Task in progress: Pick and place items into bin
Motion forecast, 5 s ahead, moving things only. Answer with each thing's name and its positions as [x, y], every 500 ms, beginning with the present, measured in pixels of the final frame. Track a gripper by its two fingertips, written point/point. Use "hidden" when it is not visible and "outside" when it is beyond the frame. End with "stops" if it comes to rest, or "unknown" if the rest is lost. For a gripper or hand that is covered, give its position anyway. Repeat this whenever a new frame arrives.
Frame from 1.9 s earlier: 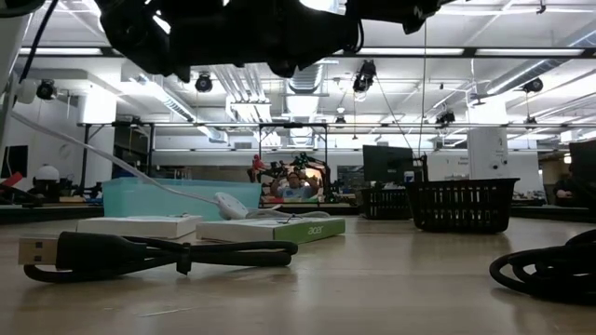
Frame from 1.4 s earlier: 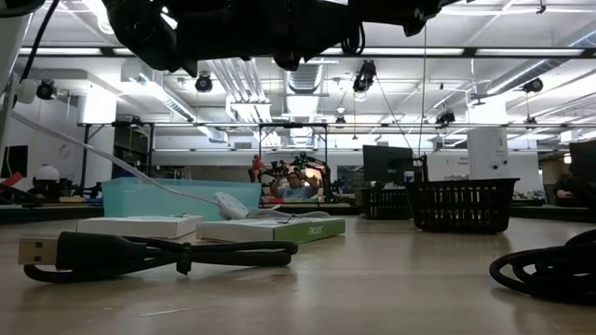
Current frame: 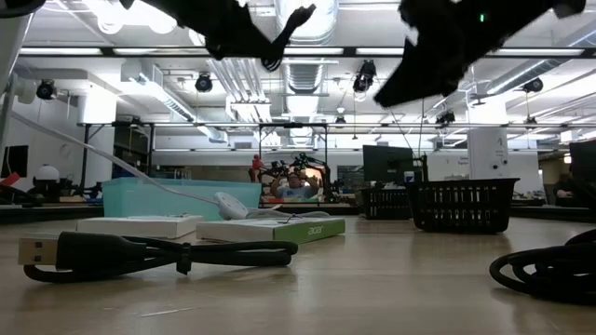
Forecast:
small black cable bundle: [286, 38] [253, 87] [224, 128] [197, 164] hidden hidden hidden hidden hidden hidden hidden
gray cable bundle: [287, 215] [287, 215] [287, 215] [287, 215] [287, 215] [287, 215] [287, 215] [287, 215] [287, 215] [287, 215] [288, 194]
robot's left gripper: [277, 59]/[277, 58] [242, 100]/[242, 100] [201, 139]/[201, 139] [186, 164]/[187, 165] [187, 157]/[191, 160] [236, 136]/[237, 132] [281, 150]/[276, 147] [278, 209]/[274, 211] [275, 215]/[271, 218] [270, 219]/[267, 221] [256, 210]/[255, 210]
robot's right gripper: [374, 104]/[379, 108] [357, 146]/[363, 143] [357, 148]/[363, 145] [358, 148]/[362, 145] [358, 148]/[363, 145] [361, 151]/[365, 148] [364, 154]/[368, 151] [368, 157]/[371, 154] stops

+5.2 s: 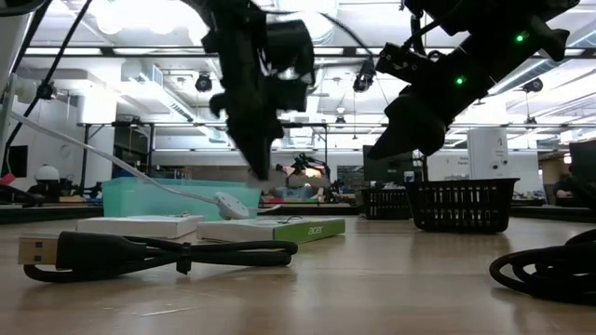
gray cable bundle: [288, 181] [250, 132] [210, 150] hidden hidden hidden hidden hidden hidden hidden hidden
black cable coil with red strap: [572, 268] [572, 268] [572, 268] [572, 268] [572, 268] [572, 268] [572, 268] [572, 268] [572, 268] [584, 276] [566, 207]
robot's left gripper: [266, 178]/[265, 178] [229, 132]/[230, 132] [194, 146]/[195, 146] [198, 145]/[202, 148] [284, 88]/[283, 81] [277, 50]/[273, 43] [253, 50]/[246, 43] [266, 58]/[260, 53] [270, 72]/[265, 68] stops
robot's right gripper: [369, 158]/[371, 155] [370, 159]/[372, 156] [370, 159]/[372, 157] [370, 159]/[372, 157] [368, 158]/[370, 155] [336, 122]/[338, 121] outside outside/[559, 97] outside/[583, 229] outside [594, 270]/[587, 268]

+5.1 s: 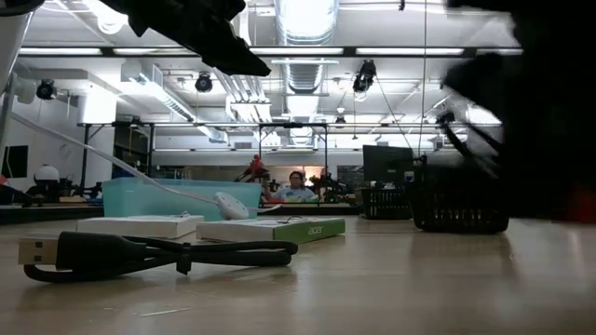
black cable coil with red strap: [561, 190] [424, 56] [412, 19] [385, 4] [362, 4] [364, 6] [366, 7] [364, 11] [339, 24] [290, 55] [237, 104]
robot's left gripper: [269, 73]/[264, 68] [270, 74]/[264, 70] [283, 32]/[275, 28] [297, 29]/[283, 24] [335, 29]/[326, 25] [358, 10]/[350, 5] outside outside [352, 34]/[351, 32] [290, 50]/[290, 51] [231, 113]/[231, 113]
robot's right gripper: [509, 213]/[505, 212] [380, 35]/[380, 34] outside outside outside outside outside outside outside [359, 0]/[363, 8] [363, 100]/[366, 101]

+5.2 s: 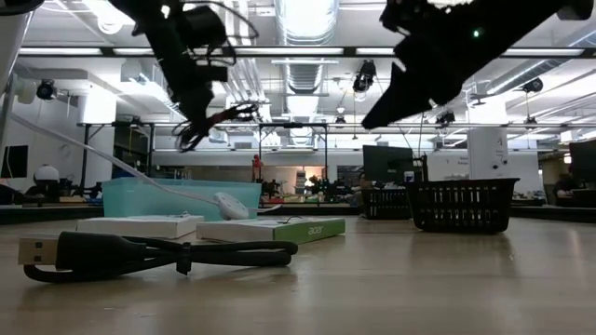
black cable coil with red strap: [215, 124] [203, 144] hidden hidden hidden hidden hidden hidden hidden hidden hidden
robot's left gripper: [205, 134]/[206, 134] [189, 152]/[190, 155] [193, 142]/[195, 146] [221, 120]/[219, 112] [228, 120]/[199, 115] [221, 193]/[183, 198] [218, 209]/[177, 214] [210, 218]/[166, 222] [216, 218]/[172, 224] [217, 226]/[176, 232] [197, 238]/[190, 239]

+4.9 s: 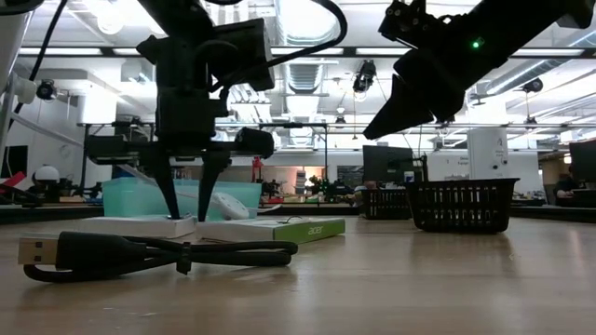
white product box: [139, 227] [175, 228] [197, 206] [256, 150] [306, 101] [320, 73] [332, 50] [336, 46] [346, 46] [381, 68] [417, 90]
robot's left gripper: [197, 238]/[181, 240] [211, 237]/[210, 237] [227, 193]/[227, 193] [272, 131]/[272, 131] [313, 78]/[313, 78] [320, 50]/[320, 50] [325, 28]/[325, 28] [327, 19]/[327, 19] [327, 15]/[328, 21] [307, 21]/[311, 38] [277, 29]/[281, 42]
robot's right gripper: [365, 137]/[367, 135] [365, 138]/[367, 136] [365, 120]/[369, 118] [366, 99]/[371, 98] [345, 79]/[360, 75] [345, 57]/[361, 54] [340, 29]/[357, 30] [339, 26]/[354, 27] [347, 26]/[349, 27] [367, 24]/[369, 24] [406, 56]/[407, 57]

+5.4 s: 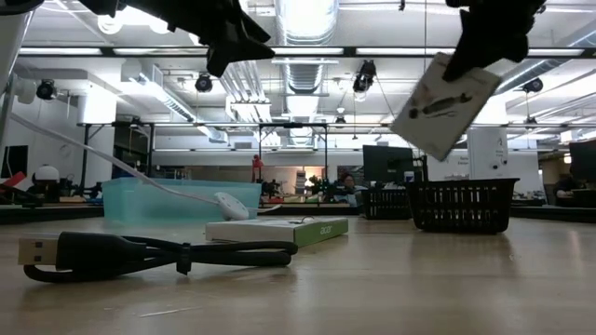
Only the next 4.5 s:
white product box: [445, 107] [478, 116] [469, 143] [456, 188] [451, 207] stops
green and white Acer box: [277, 231] [277, 231] [277, 231] [277, 231] [277, 231] [277, 231] [277, 231] [277, 231] [277, 231] [308, 229]
black plastic basket: [461, 206] [461, 206] [461, 206] [452, 205] stops
robot's left gripper: [268, 40]/[271, 53] [266, 47]/[268, 61] [265, 48]/[268, 62] [265, 50]/[267, 64] [264, 53]/[267, 67] [259, 67]/[261, 80] [239, 74]/[242, 87] [234, 70]/[237, 83] [228, 85]/[230, 99] [228, 83]/[230, 98]
robot's right gripper: [445, 81]/[446, 82] [469, 91]/[470, 91] [458, 118]/[458, 117] [450, 130]/[452, 124] [444, 126]/[448, 119] [371, 90]/[366, 90] [346, 171]/[327, 163] [321, 211]/[301, 201] [314, 228]/[299, 221] [318, 247]/[315, 246]

